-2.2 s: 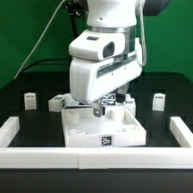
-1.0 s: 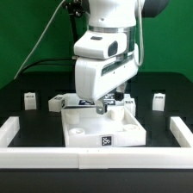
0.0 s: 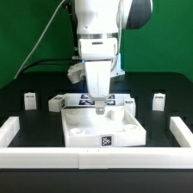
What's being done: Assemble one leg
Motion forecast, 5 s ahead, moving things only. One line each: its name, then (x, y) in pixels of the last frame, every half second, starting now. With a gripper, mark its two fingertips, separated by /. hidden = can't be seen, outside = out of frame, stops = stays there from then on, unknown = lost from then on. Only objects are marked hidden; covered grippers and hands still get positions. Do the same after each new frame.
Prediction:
white square tabletop: (102, 127) (102, 127) (102, 127) (101, 127) (101, 127) (101, 127) (103, 128) (110, 130) (124, 132) (141, 135) (141, 135)
gripper: (99, 113)/(101, 104) (105, 116)/(99, 108) (104, 116)/(99, 107) (101, 116)/(96, 107) (102, 120)/(98, 110) (100, 117)/(99, 114) (99, 116)/(99, 115) (107, 116)/(107, 115) (127, 122)/(127, 121) (141, 124)/(141, 123) (142, 127)/(139, 121)

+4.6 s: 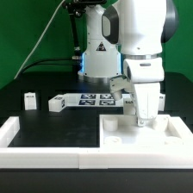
gripper: (141, 124)/(140, 123) (142, 128)/(139, 119) (142, 129)/(138, 118) (142, 102)/(145, 95) (138, 102)/(149, 95) (139, 99)/(162, 95) (143, 98)/(169, 97) (141, 97)/(166, 96) (146, 92)/(171, 93) (141, 97)/(165, 98) (143, 99)/(167, 100)

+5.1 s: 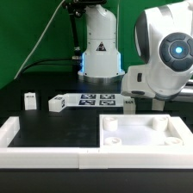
white table leg with markers: (158, 102) (158, 102) (159, 102) (160, 91) (161, 84) (162, 88) (169, 87) (170, 89) (169, 93) (169, 97) (174, 105)
gripper: (144, 98)/(168, 100) (149, 99)/(168, 100) (153, 99)/(164, 100) (153, 88)/(164, 89) (155, 81)/(166, 81) (155, 85)/(167, 85) (162, 81)/(174, 80) (159, 81)/(171, 80) (160, 80)/(172, 79) (161, 92)/(174, 90) (164, 98)/(178, 96)

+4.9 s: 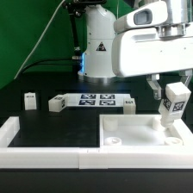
white table leg with markers: (174, 104) (173, 106) (176, 114) (177, 117) (178, 118) (177, 124) (174, 125) stops
gripper: (164, 98)/(178, 96) (162, 101)/(176, 99) (165, 106)/(180, 105) (166, 109)/(180, 107) (167, 110)/(181, 109) (167, 118)/(180, 116) (161, 119)/(185, 117) (158, 119)/(189, 116) (159, 106)/(191, 103) (159, 111)/(190, 105) (158, 115)/(189, 108)

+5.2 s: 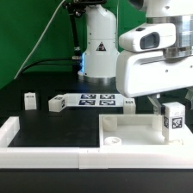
gripper: (163, 114)/(184, 109) (166, 113)/(181, 110) (166, 112)/(182, 113) (167, 111)/(179, 115) (162, 109)/(188, 117) (158, 113)/outside (160, 117)/outside (165, 116)/(186, 112) (166, 115)/(183, 113) (165, 114)/(180, 116) (171, 113)/(179, 118)

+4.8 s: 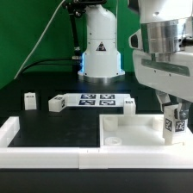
gripper: (169, 113)/(179, 117) (167, 111)/(184, 119) (160, 113)/outside (161, 119)/outside (165, 119)/(190, 115) (166, 118)/(183, 117) (166, 117)/(179, 120) (172, 115)/(178, 121) (167, 113)/(185, 123) (163, 115)/outside (160, 120)/outside

